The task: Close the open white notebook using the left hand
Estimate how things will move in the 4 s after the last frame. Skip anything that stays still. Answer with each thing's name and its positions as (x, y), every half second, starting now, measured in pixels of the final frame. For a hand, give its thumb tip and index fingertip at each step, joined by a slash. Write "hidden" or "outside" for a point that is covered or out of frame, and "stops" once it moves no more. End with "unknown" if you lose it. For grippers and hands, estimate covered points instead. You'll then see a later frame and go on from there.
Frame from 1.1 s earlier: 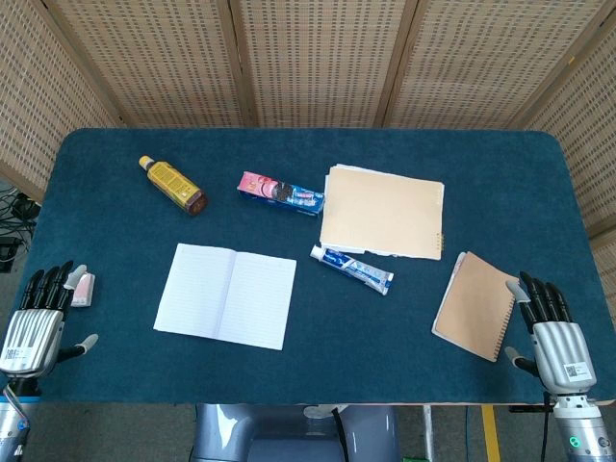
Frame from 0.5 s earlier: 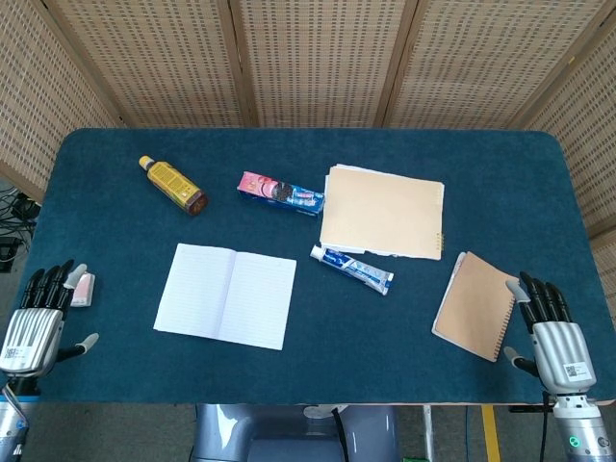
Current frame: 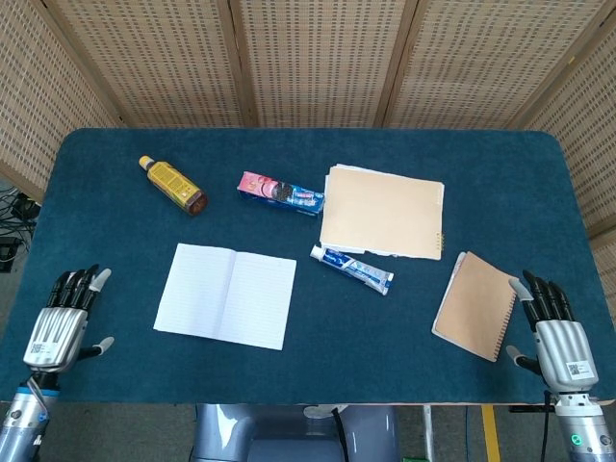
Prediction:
white lined notebook: (225, 295) (225, 295) (225, 295) (225, 295) (225, 295) (227, 294) (234, 287) (252, 286) (266, 294)
left robot hand: (113, 339)/(110, 270) (151, 342)/(163, 280) (169, 340)/(186, 284) (175, 337)/(192, 283) (177, 336)/(196, 281) (180, 333)/(203, 282) (186, 329)/(213, 284) (207, 322)/(242, 283) (229, 324)/(265, 285)

